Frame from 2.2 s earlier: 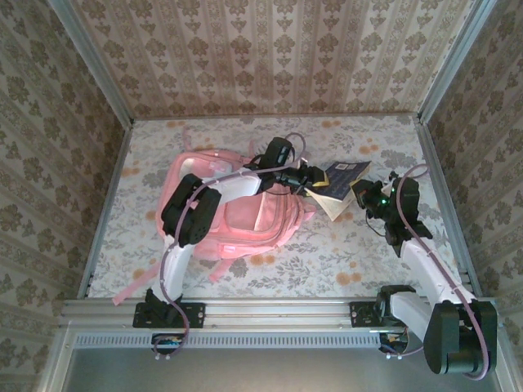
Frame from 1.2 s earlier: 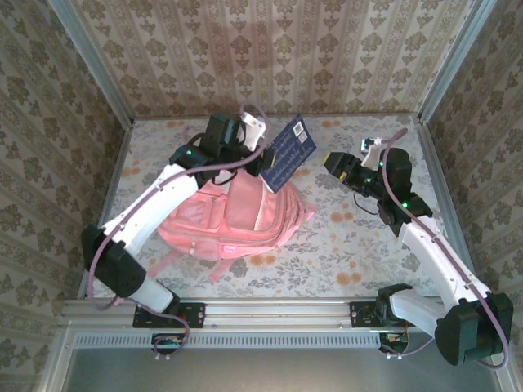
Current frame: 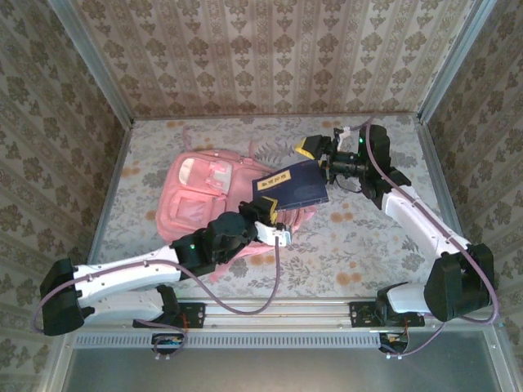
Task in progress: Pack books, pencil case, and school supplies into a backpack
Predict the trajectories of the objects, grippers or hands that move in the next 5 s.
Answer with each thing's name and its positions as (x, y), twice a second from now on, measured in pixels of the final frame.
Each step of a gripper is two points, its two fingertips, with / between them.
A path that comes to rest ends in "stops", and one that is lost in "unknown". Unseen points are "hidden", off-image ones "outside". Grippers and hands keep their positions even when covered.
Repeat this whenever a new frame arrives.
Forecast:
dark blue book: (290, 187) (290, 193) (291, 196) (299, 196) (313, 193) (312, 189) (310, 182) (307, 182) (305, 183) (322, 188) (327, 191)
robot's left gripper: (268, 194)/(269, 196) (268, 196)/(268, 198) (269, 198)/(269, 200) (271, 191)/(272, 209) (247, 157)/(270, 176) (275, 184)/(286, 174) (295, 167)/(295, 166) (290, 167)/(290, 166) (286, 167)/(287, 166) (268, 174)/(281, 170) (255, 192)/(271, 192)
robot's right gripper: (295, 149)/(299, 165) (293, 164)/(297, 174) (296, 174)/(301, 184) (304, 180)/(305, 181) (327, 178)/(328, 179) (329, 171)/(329, 173) (331, 167)/(332, 169) (325, 171)/(326, 180) (322, 180)/(322, 181) (340, 184)/(341, 185) (343, 189)/(344, 190)

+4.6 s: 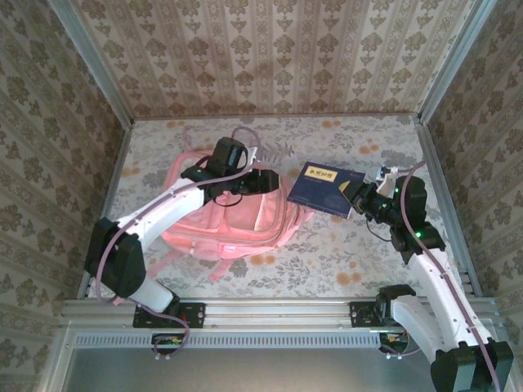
dark blue book: (326, 189) (327, 192) (327, 193) (329, 194) (331, 195) (296, 197) hidden hidden hidden hidden hidden
robot's left gripper: (263, 179)/(277, 176) (256, 194)/(271, 193) (263, 197)/(274, 197) (266, 199)/(266, 199) (244, 170)/(244, 170) (239, 171)/(239, 171) (240, 167)/(240, 167) (234, 165)/(234, 165) (234, 163)/(234, 162) (234, 163)/(234, 162) (239, 168)/(240, 167)
robot's right gripper: (341, 187)/(342, 188) (343, 189)/(344, 190) (341, 190)/(342, 191) (342, 192)/(343, 193) (351, 192)/(353, 194) (319, 189)/(320, 190) (267, 197)/(268, 198) (228, 191)/(240, 197) (243, 190)/(261, 200) (286, 177)/(306, 186) (294, 200)/(313, 203)

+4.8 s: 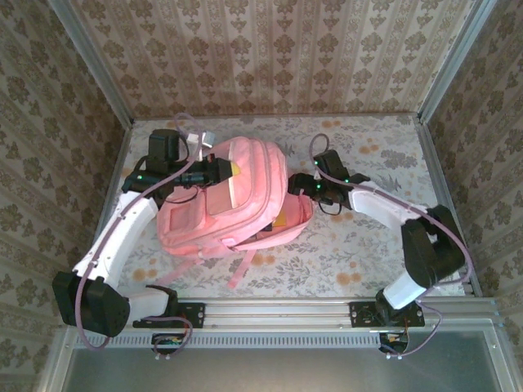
pink backpack: (230, 199) (237, 198) (243, 198) (249, 197) (252, 179) (253, 173) stops
robot's left gripper: (235, 163)/(235, 163) (255, 180)/(255, 180) (276, 178)/(276, 178) (278, 173)/(278, 173) (286, 152)/(286, 152) (255, 156)/(267, 153) (212, 169)/(226, 164) (202, 171)/(217, 165) (204, 170)/(218, 164) (199, 172)/(214, 164) (195, 209)/(210, 192)
robot's right gripper: (291, 188)/(314, 193) (308, 199)/(308, 199) (319, 210)/(320, 211) (321, 205)/(322, 205) (319, 184)/(322, 186) (312, 174)/(328, 178) (260, 239)/(270, 229) (245, 235)/(255, 226) (243, 230)/(251, 223) (247, 225)/(247, 225) (248, 225)/(249, 224)

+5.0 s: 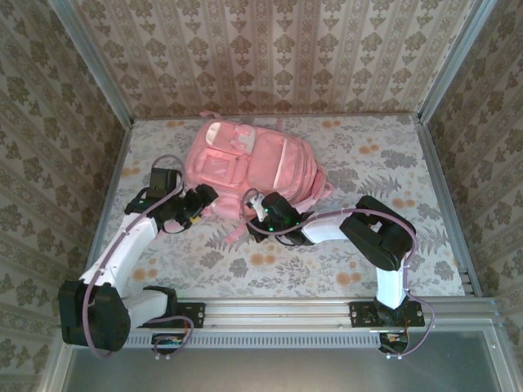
robot's left gripper: (195, 209)/(210, 192) (202, 209)/(212, 193) (202, 198)/(203, 197) (198, 200)/(199, 199) stops
robot's right gripper: (248, 225)/(249, 224) (248, 225)/(248, 225) (249, 225)/(250, 225) (264, 227)/(264, 227) (276, 227)/(276, 227) (288, 223)/(288, 223) (289, 235)/(292, 233) (263, 212)/(267, 210) (247, 219)/(256, 215) (248, 224)/(257, 218) (261, 218)/(261, 217)

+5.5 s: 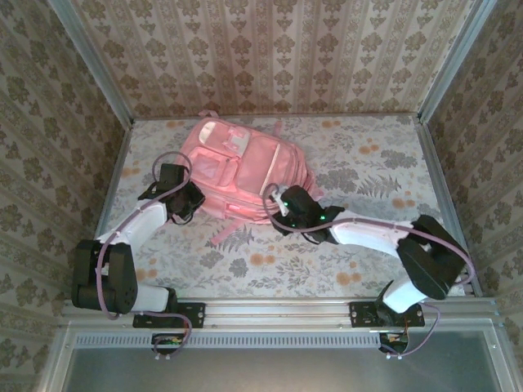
robot's right gripper: (274, 219)/(279, 215) (255, 224)/(255, 219) (255, 223)/(254, 214) (255, 211)/(255, 211) (275, 208)/(275, 208) (273, 211)/(273, 211) (273, 215)/(273, 215) (272, 219)/(274, 216) (270, 216)/(270, 216) (275, 215)/(275, 214) (287, 214)/(287, 214)

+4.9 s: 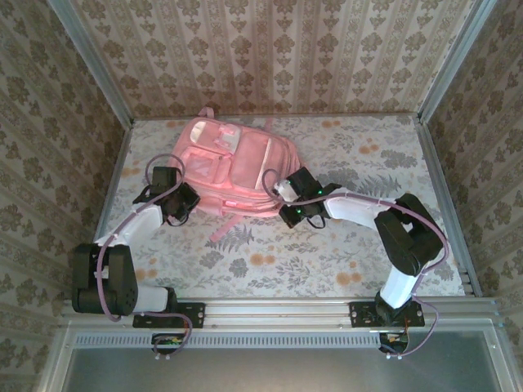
pink backpack: (235, 167) (234, 167) (243, 164) (258, 158) (258, 158) (258, 158) (258, 158) (257, 159) (253, 162) (246, 164) (240, 164)
robot's left gripper: (189, 196)/(189, 195) (189, 196)/(189, 195) (196, 182)/(196, 182) (187, 170)/(198, 159) (215, 205)/(221, 194) (226, 194)/(229, 187) (231, 192)/(232, 192) (227, 193)/(228, 193) (220, 194)/(220, 194) (212, 197)/(212, 197) (197, 176)/(200, 174)
robot's right gripper: (284, 215)/(285, 215) (301, 203)/(301, 203) (297, 210)/(298, 210) (278, 224)/(279, 224) (270, 225)/(271, 225) (270, 226)/(270, 226) (273, 228)/(273, 228) (281, 225)/(282, 225) (287, 222)/(287, 222) (299, 217)/(299, 217) (277, 224)/(278, 224)

